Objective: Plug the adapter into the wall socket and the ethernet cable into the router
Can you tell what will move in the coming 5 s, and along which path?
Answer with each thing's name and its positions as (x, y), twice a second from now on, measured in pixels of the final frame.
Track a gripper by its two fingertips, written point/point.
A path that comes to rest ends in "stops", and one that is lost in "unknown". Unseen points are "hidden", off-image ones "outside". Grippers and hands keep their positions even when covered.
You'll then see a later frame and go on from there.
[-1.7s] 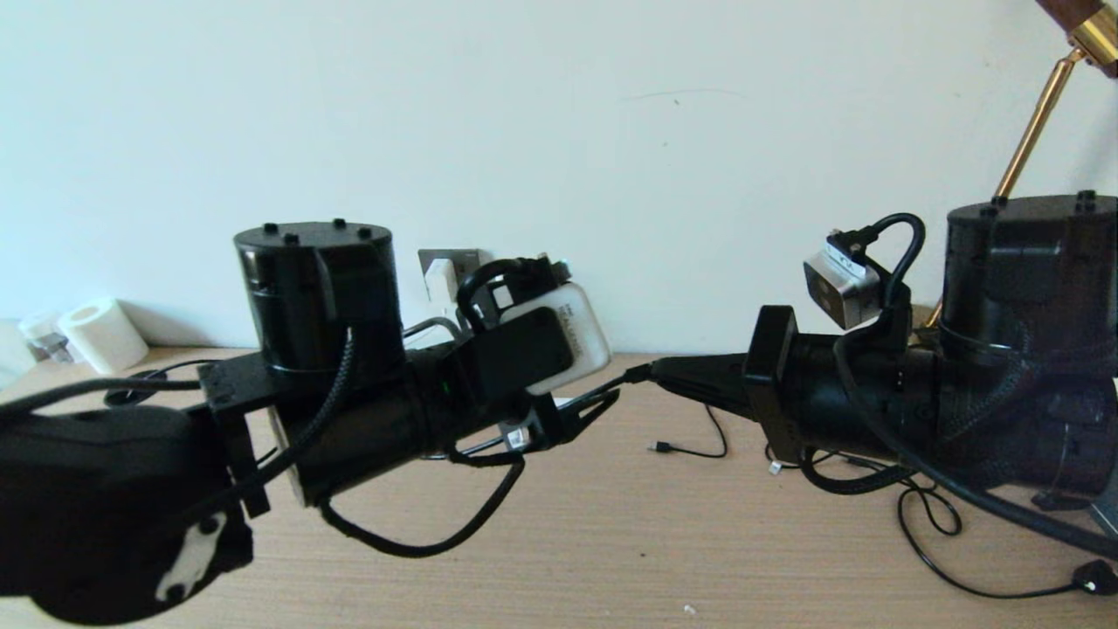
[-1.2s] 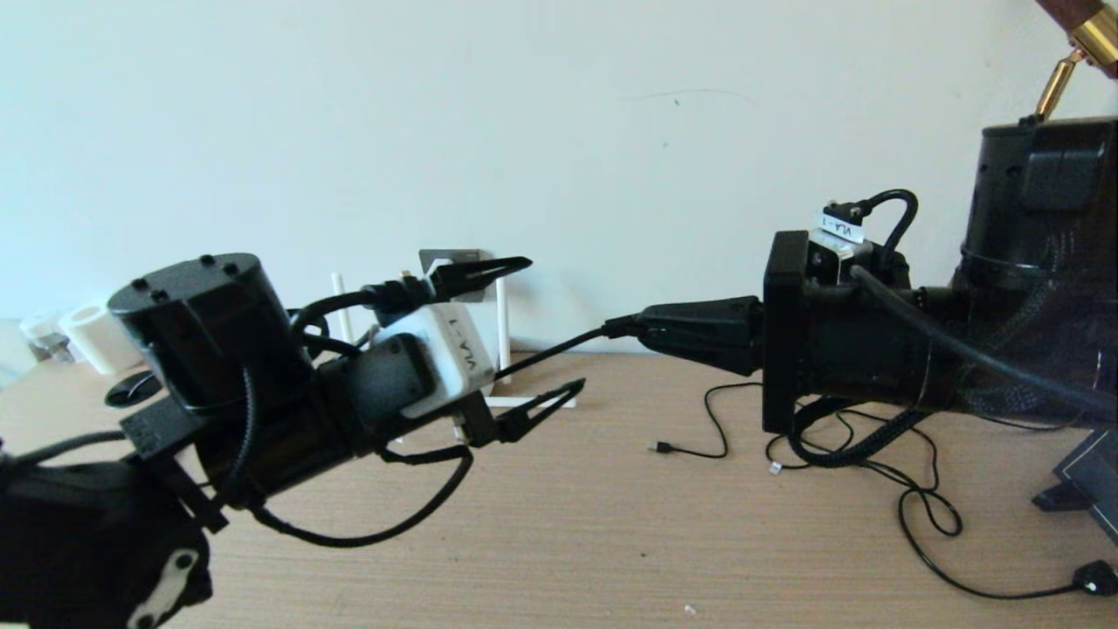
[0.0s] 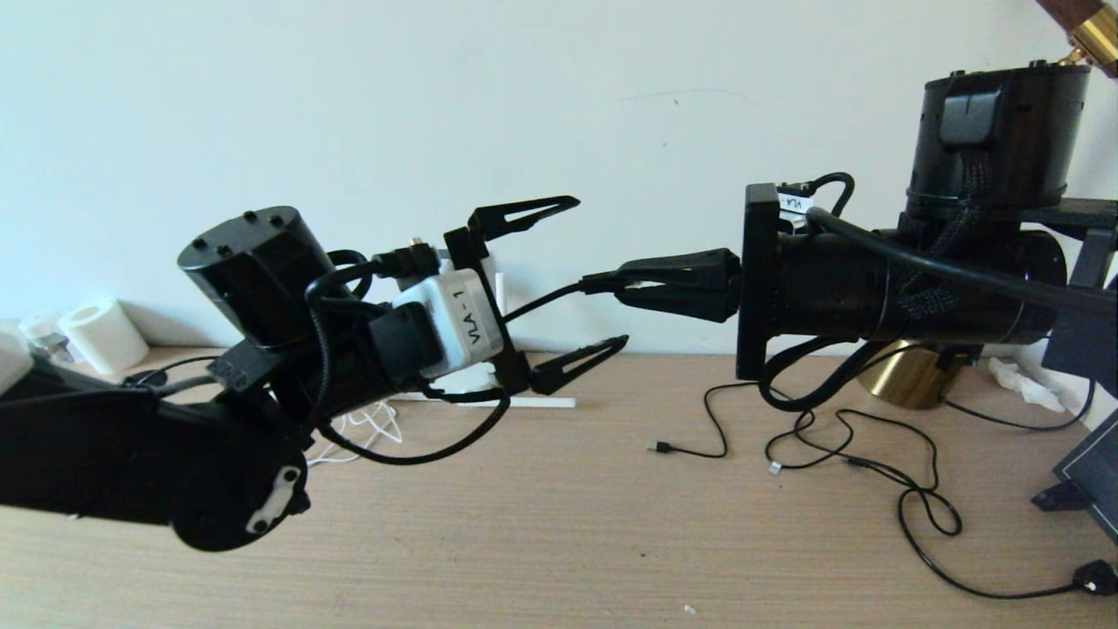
black ethernet cable: (356, 377) (356, 380) (356, 382) (356, 383) (356, 384) (355, 386) (341, 393) (305, 407) (275, 428) (267, 447) (264, 457)
robot's left gripper: (576, 204)/(622, 335) (579, 215)/(624, 347) (570, 227)/(614, 361) (570, 225)/(614, 358) (592, 268)/(610, 325) (605, 295)/(608, 306) (586, 309)/(589, 319) (486, 297)/(493, 301) (419, 360)/(426, 360) (417, 402)/(424, 403) (411, 410)/(418, 411)
robot's right gripper: (624, 271)/(625, 278) (624, 275)/(625, 282) (626, 280)/(627, 287) (625, 282)/(626, 289) (625, 283)/(625, 290) (624, 283)/(624, 290) (632, 247)/(639, 320) (775, 350)/(776, 351) (1101, 527)/(1103, 526) outside outside

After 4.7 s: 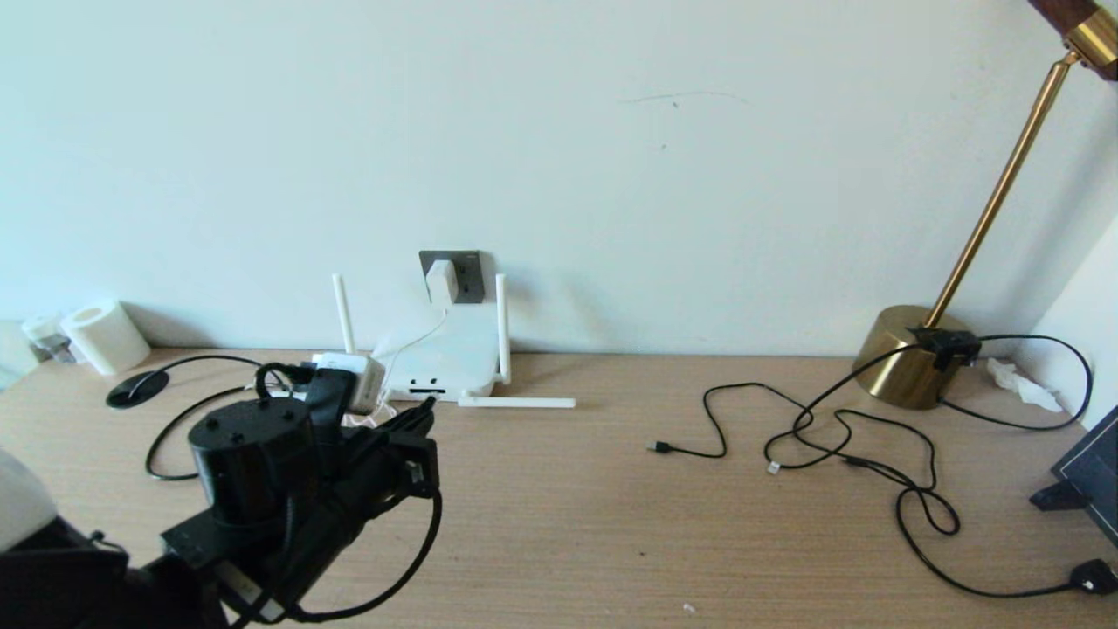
black ethernet cable: (266, 454) (264, 461) (263, 469) (259, 472) (255, 476) (265, 479) (269, 475) (267, 470) stops
robot's left gripper: (414, 408)/(421, 409) (407, 414)/(414, 414) (403, 428)/(410, 429) (391, 422)/(398, 423) (379, 420)/(387, 421) (414, 435)/(420, 434) (406, 433)/(411, 431) (407, 422)/(411, 419) (417, 430)/(421, 428) (423, 428)/(427, 425) (426, 424)/(430, 422)

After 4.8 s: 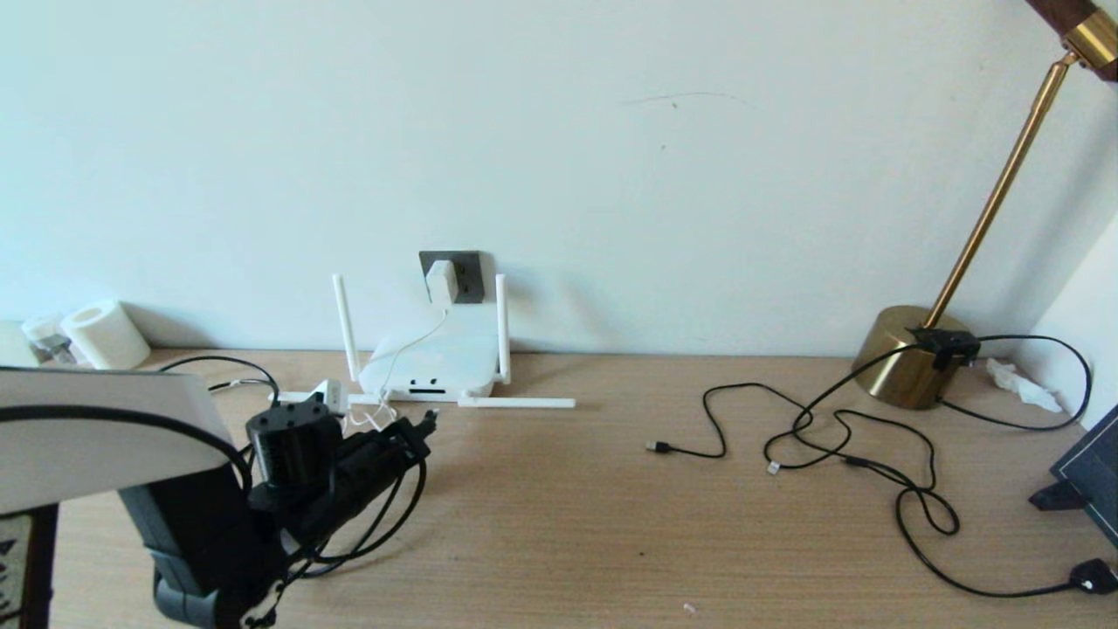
robot's left gripper: (424, 426)/(428, 424) (431, 419)/(435, 416) (437, 412)/(440, 410) stops

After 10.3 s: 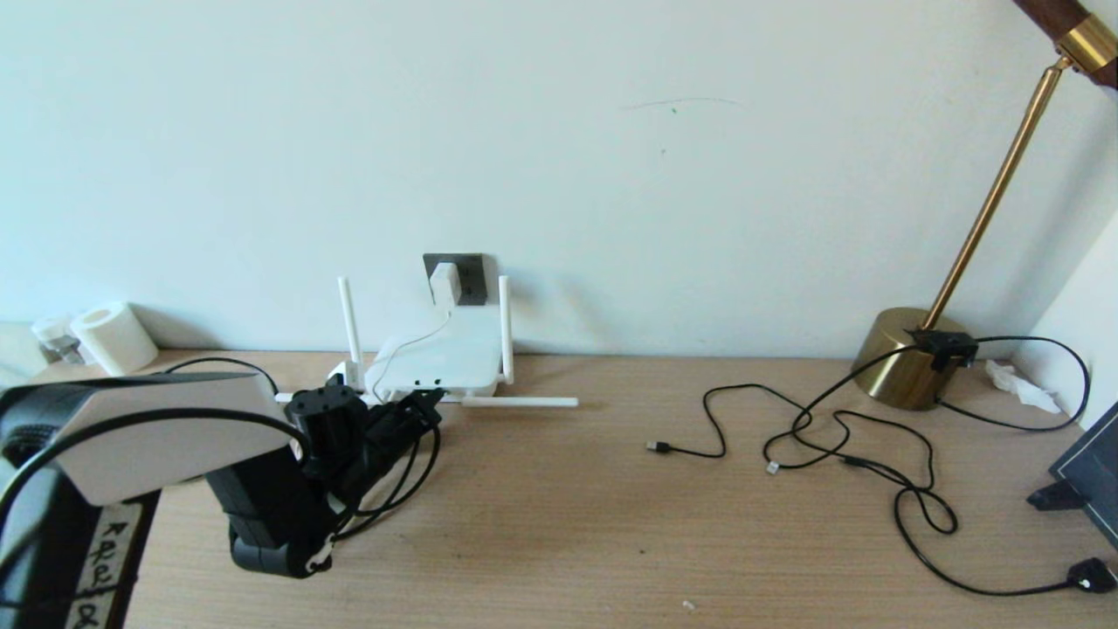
robot's left gripper: (435, 412)/(438, 410) (431, 414)/(441, 408) (421, 421)/(451, 403) (417, 424)/(454, 401) (412, 434)/(453, 412) (394, 445)/(445, 430) (388, 344)/(452, 384) (421, 362)/(473, 435) (424, 406)/(467, 485) (430, 407)/(470, 483) (431, 405)/(470, 476)

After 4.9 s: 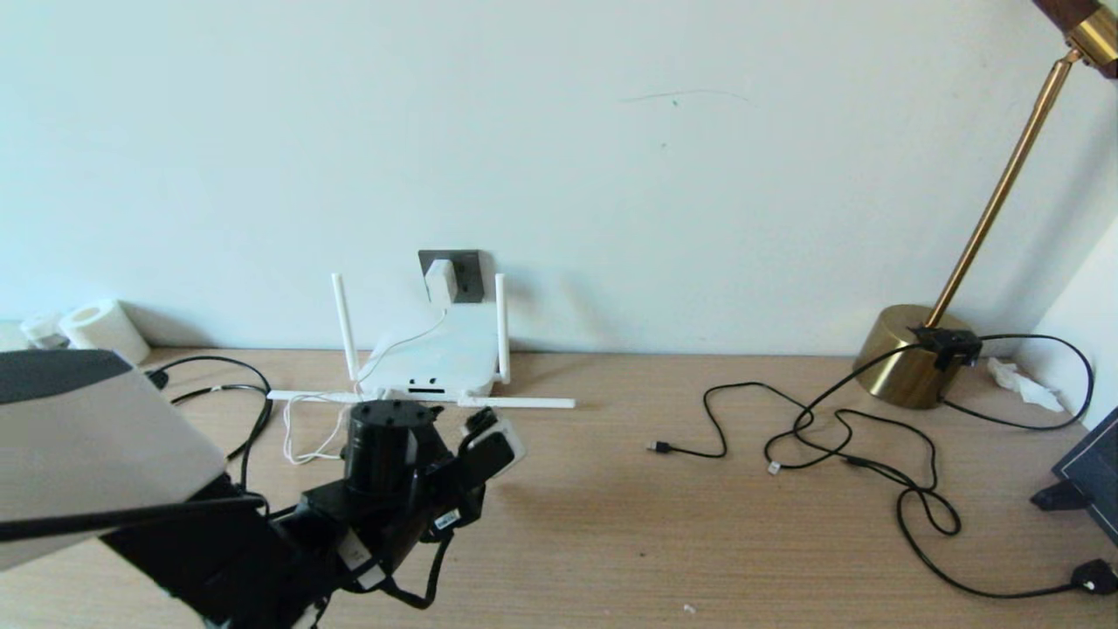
robot's left gripper: (434, 405)/(472, 477) (431, 394)/(470, 461) (429, 388)/(467, 452) (421, 390)/(459, 453) (416, 390)/(454, 453) (422, 407)/(445, 445) (435, 433)/(436, 435) (437, 409)/(438, 411) (430, 424)/(432, 426) (449, 435)/(458, 444) (430, 438)/(465, 474)

